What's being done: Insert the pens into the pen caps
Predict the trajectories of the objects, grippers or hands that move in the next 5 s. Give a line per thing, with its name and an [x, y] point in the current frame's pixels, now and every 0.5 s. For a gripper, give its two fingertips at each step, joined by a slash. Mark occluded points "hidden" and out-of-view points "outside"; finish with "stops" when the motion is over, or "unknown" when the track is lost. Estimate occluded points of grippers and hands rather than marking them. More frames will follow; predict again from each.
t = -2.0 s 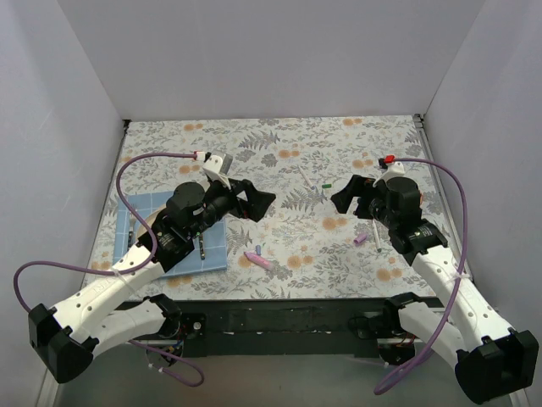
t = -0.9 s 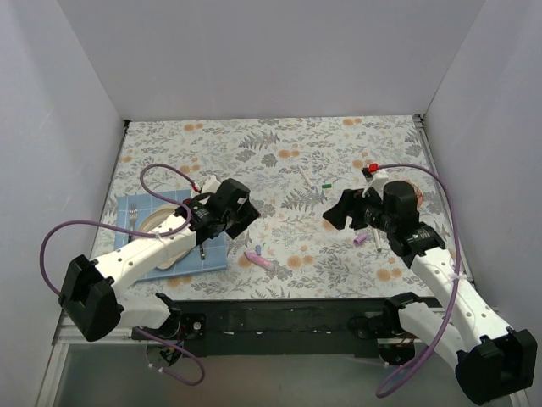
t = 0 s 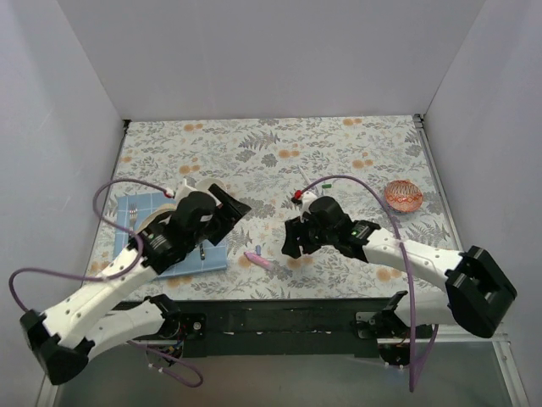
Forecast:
pink highlighter: [258, 260] [258, 260] hidden hidden [270, 249] [267, 239] [264, 239] [266, 245] [268, 249] [268, 247] [269, 242]
robot's left gripper: [232, 225]/[248, 207] [216, 230]/[231, 212] [206, 232]/[222, 214] [198, 237]/[215, 219] [232, 245]/[248, 234] [257, 237]/[270, 233] [267, 235]/[269, 234] [271, 241]/[273, 242] [276, 247]/[276, 249] stops
robot's right gripper: [282, 250]/[296, 242] [266, 258]/[276, 250] [263, 267]/[272, 258] [265, 267]/[270, 263] [273, 260]/[279, 257] [267, 250]/[273, 247] [261, 254]/[271, 248] [271, 265]/[276, 258] [268, 268]/[268, 267] [268, 263]/[268, 263] [267, 262]/[267, 262]

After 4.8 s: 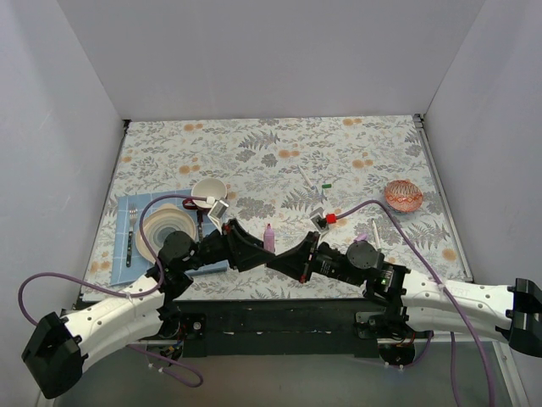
pink highlighter: [269, 243] [268, 239] [257, 212] [260, 223] [262, 232] [261, 230] [261, 229] [274, 220] [285, 225] [300, 226] [311, 221]
purple highlighter cap: [360, 239] [360, 239] [360, 239] [360, 239] [360, 239] [360, 239] [360, 238] [349, 223] [337, 197] [334, 191] [332, 192]
robot's left gripper: [275, 249]/[276, 254] [277, 250]/[277, 251] [263, 210]/[265, 213] [272, 235]/[274, 238] [268, 236]/[271, 240] [267, 233]/[270, 237] [267, 232]/[269, 236] [278, 227]/[281, 230] [292, 235]/[293, 238] [309, 234]/[309, 236] [320, 227]/[321, 229]
robot's right gripper: [268, 261]/[268, 261] [266, 263]/[269, 258] [298, 249]/[309, 250] [362, 233]/[372, 243] [363, 235]/[372, 247] [358, 237]/[367, 249] [360, 235]/[364, 240] [352, 225]/[352, 226] [333, 190]/[334, 189] [333, 191]/[333, 191] [330, 192]/[330, 192]

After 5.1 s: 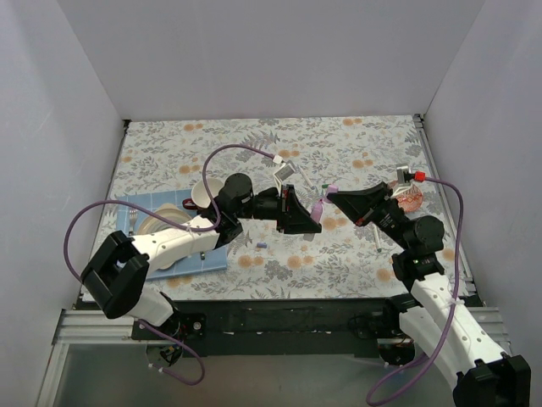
pink highlighter: [314, 220] [317, 222] [318, 222] [318, 221] [321, 225] [322, 224] [317, 226] [312, 227] [307, 230] [313, 239] [315, 250]
purple highlighter cap: [331, 192] [329, 192] [330, 194] [330, 196] [329, 206] [329, 206] [326, 209] [322, 209] [313, 210] [311, 220] hidden
robot's left gripper: [322, 228]/[322, 230] [323, 230]/[324, 232] [325, 231]/[325, 233] [326, 230]/[326, 232] [328, 231]/[329, 233] [328, 229]/[329, 231] [322, 230]/[322, 232] [317, 230]/[318, 232] [306, 213]/[309, 220] [272, 202]/[290, 215] [227, 186]/[256, 194]
robot's right gripper: [330, 192]/[330, 192] [329, 192]/[329, 192] [329, 193]/[329, 193] [330, 195]/[330, 195] [327, 206]/[327, 205] [327, 206]/[327, 206] [322, 211]/[323, 211] [317, 211]/[317, 211] [308, 213]/[308, 213] [312, 215]/[312, 215] [312, 240]/[313, 240]

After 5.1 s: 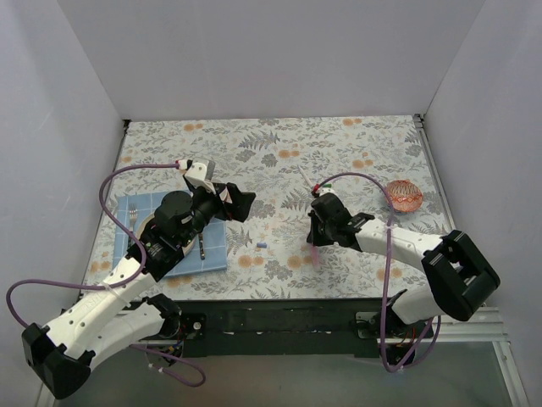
thin white pen with blue tip: [306, 177] [306, 177] hidden hidden [306, 177] hidden hidden [308, 210] [308, 213] [308, 211] [304, 212]
robot's left gripper: [225, 185]/[255, 193] [225, 185]/[255, 193] [222, 183]/[252, 191] [223, 184]/[253, 192] [224, 184]/[254, 192] [224, 184]/[254, 192] [224, 187]/[253, 195] [238, 200]/[261, 197] [255, 213]/[276, 206] [246, 198]/[268, 194] [238, 203]/[261, 199]
robot's right gripper: [312, 239]/[312, 239] [308, 231]/[317, 230] [303, 196]/[310, 193] [309, 185]/[315, 181] [309, 183]/[314, 181] [309, 185]/[313, 184] [310, 186]/[310, 186] [312, 216]/[312, 216] [311, 212]/[311, 212] [310, 213]/[315, 212] [307, 215]/[311, 213]

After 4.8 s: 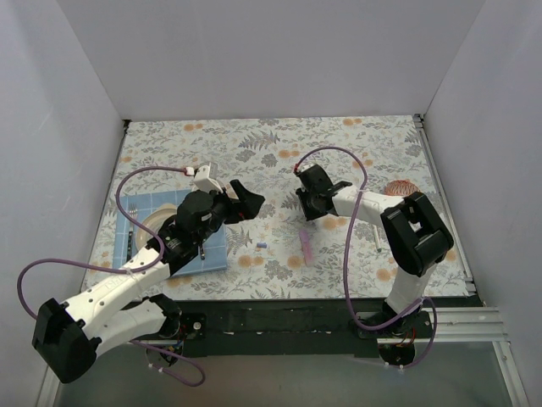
thin white pen with blue tip: [305, 212] [303, 213] [308, 216] [308, 217] [304, 217] [306, 218] [311, 220] [307, 218] [300, 217] [294, 219] [294, 222]
robot's left gripper: [239, 200]/[263, 196] [235, 202]/[258, 198] [249, 218]/[271, 211] [262, 211]/[282, 203] [254, 209]/[274, 200] [256, 217]/[276, 209] [262, 215]/[282, 207] [275, 211]/[294, 203] [285, 206]/[302, 200] [295, 208]/[298, 207] [294, 213]/[296, 213]
robot's right gripper: [307, 216]/[312, 214] [308, 212]/[308, 212] [311, 212]/[311, 212] [309, 218]/[314, 216] [308, 221]/[311, 220] [309, 220]/[311, 219] [314, 223]/[316, 223] [306, 217]/[308, 217] [298, 217]/[299, 217] [291, 221]/[293, 221] [284, 228]/[289, 226]

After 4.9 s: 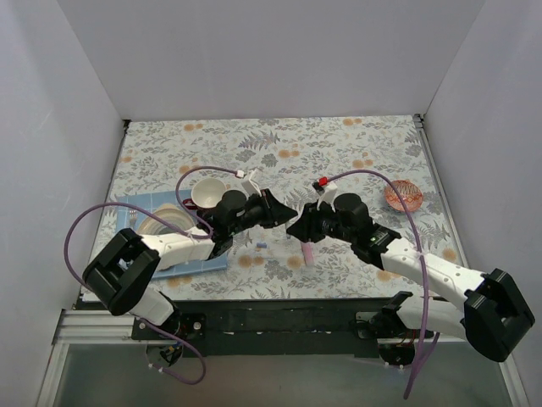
thin white pen with blue tip: [294, 221] [293, 224] [291, 227] [304, 226] [316, 225] [324, 223] [332, 223] [337, 223] [338, 223] [332, 229] [315, 238]
small blue pen cap: [262, 245] [262, 245] [262, 245] [262, 245] [262, 245] hidden hidden hidden hidden hidden [288, 212]
robot's left gripper: [295, 213]/[297, 213] [295, 215]/[297, 215] [294, 214]/[296, 215] [273, 201]/[290, 201] [245, 204]/[268, 215] [257, 223]/[262, 246] [261, 243]/[261, 259] [263, 242]/[263, 253] [264, 244]/[264, 248] [261, 244]/[263, 248] [290, 206]/[292, 207]
robot's right gripper: [288, 229]/[294, 226] [279, 231]/[282, 228] [277, 231]/[278, 230] [292, 232]/[294, 231] [309, 230]/[311, 229] [317, 228]/[319, 227] [322, 226]/[324, 225] [328, 225]/[330, 224] [329, 225]/[331, 224] [324, 232]/[326, 231] [309, 246]/[311, 245]

